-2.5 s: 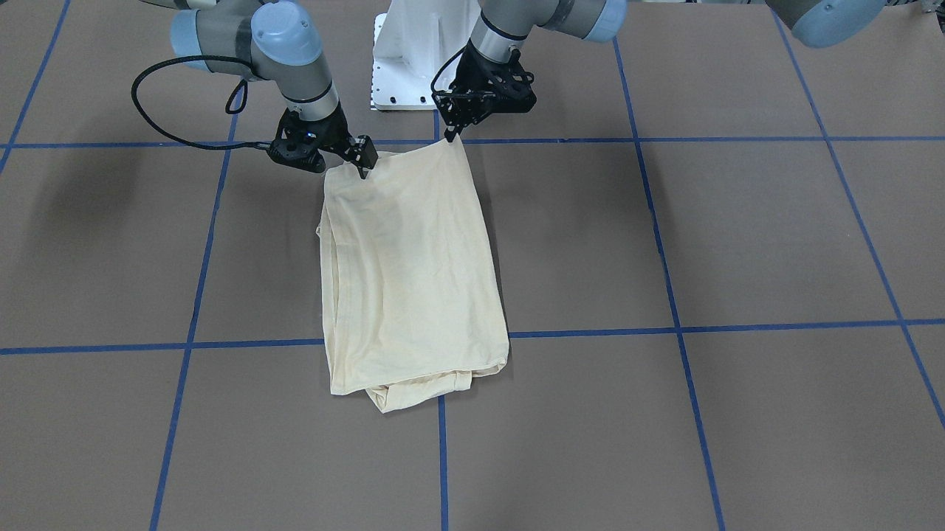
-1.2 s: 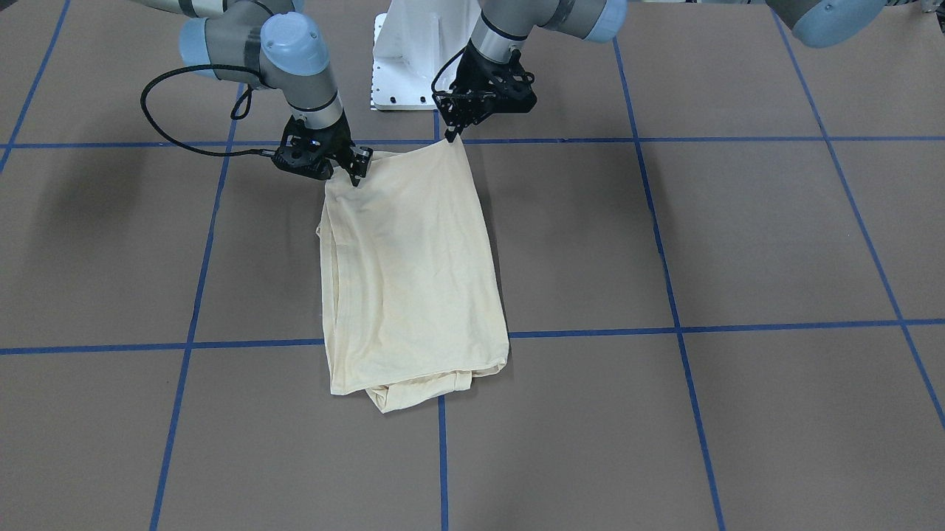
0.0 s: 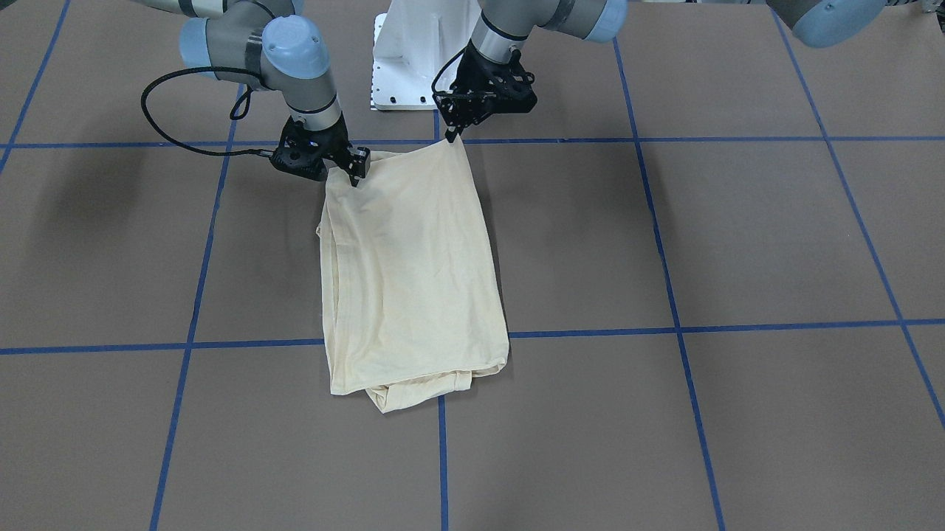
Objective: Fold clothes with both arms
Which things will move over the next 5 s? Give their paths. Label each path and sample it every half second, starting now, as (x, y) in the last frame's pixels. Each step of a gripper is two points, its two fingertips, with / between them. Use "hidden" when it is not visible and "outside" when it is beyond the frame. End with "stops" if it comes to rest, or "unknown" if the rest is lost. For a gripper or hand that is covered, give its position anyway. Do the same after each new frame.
cream folded shirt: (411, 276) (411, 274) (410, 271) (408, 267) (407, 261) (406, 247) (404, 232) (405, 233) (408, 253) (410, 268) (411, 276)
robot's left gripper: (451, 140)/(450, 140) (451, 140)/(450, 140) (451, 139)/(450, 139) (450, 139)/(449, 139) (448, 131)/(447, 131) (446, 101)/(445, 101) (450, 104)/(449, 104) (472, 134)/(471, 134) (485, 174)/(483, 174) (486, 226)/(484, 226) (485, 266)/(484, 266)
robot's right gripper: (355, 184)/(323, 175) (350, 183)/(330, 178) (342, 182)/(339, 181) (343, 178)/(342, 177) (340, 164)/(338, 164) (339, 133)/(338, 133) (342, 130)/(341, 129) (330, 149)/(329, 148) (333, 200)/(332, 200) (335, 251)/(334, 250) (350, 287)/(348, 286)

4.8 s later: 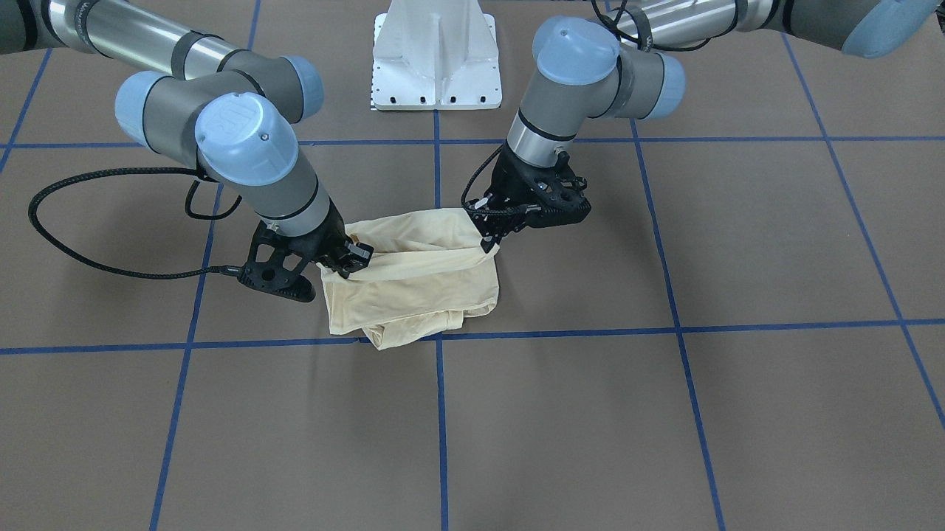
robot's left gripper: (487, 248)/(486, 248) (483, 280)/(482, 280) (505, 285)/(478, 290) (566, 263)/(515, 270) (605, 250)/(550, 257) (611, 251)/(557, 258) (613, 251)/(558, 258) (615, 250)/(561, 258) stops
robot's right gripper: (345, 272)/(344, 272) (352, 301)/(350, 301) (357, 318)/(331, 313) (390, 295)/(333, 290) (425, 262)/(371, 261) (428, 273)/(378, 274) (434, 303)/(383, 303) (435, 348)/(381, 350) (454, 342)/(395, 347) (449, 297)/(394, 299) (442, 284)/(390, 285)

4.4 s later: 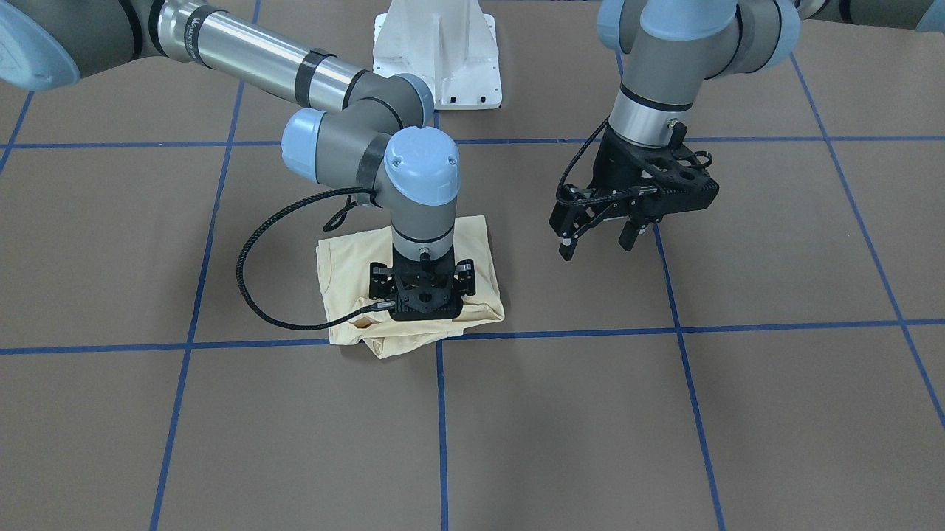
robot's left gripper: (621, 248)/(566, 256) (621, 247)/(566, 255) (621, 247)/(566, 255) (623, 248)/(568, 256) (627, 249)/(572, 258) (629, 250)/(574, 258) (628, 249)/(574, 258) (628, 249)/(574, 258) (632, 250)/(576, 257) (718, 263)/(654, 260) (881, 276)/(806, 265)
robot's right gripper: (450, 306)/(394, 309) (445, 283)/(393, 284) (442, 301)/(389, 304) (449, 333)/(395, 339) (451, 344)/(397, 351) (439, 323)/(384, 327) (424, 323)/(369, 326) (423, 344)/(369, 351) (409, 369)/(350, 377) (306, 398)/(237, 411) (90, 402)/(6, 425)

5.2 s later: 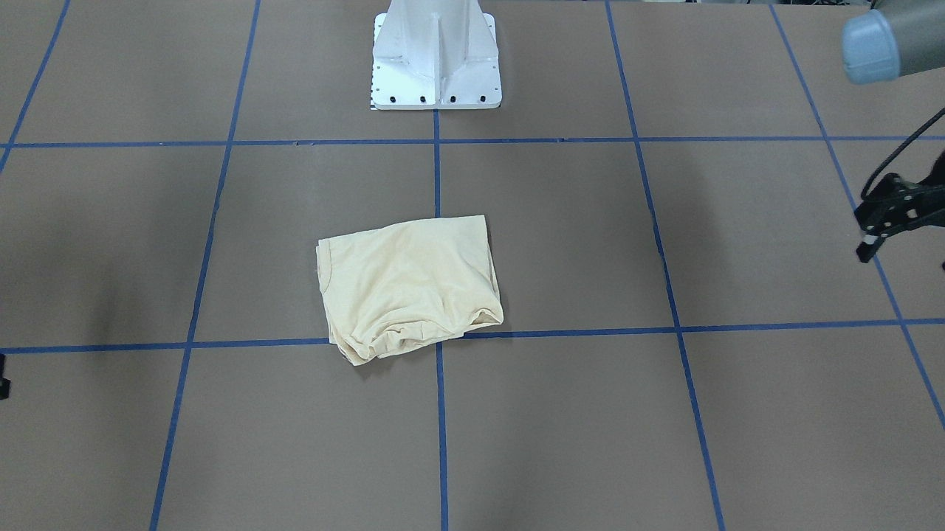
robot's left gripper: (943, 275)/(863, 260) outside/(934, 246) outside/(927, 203) outside outside outside outside outside stops
robot's right gripper: (9, 393)/outside outside outside outside outside outside outside outside outside stops

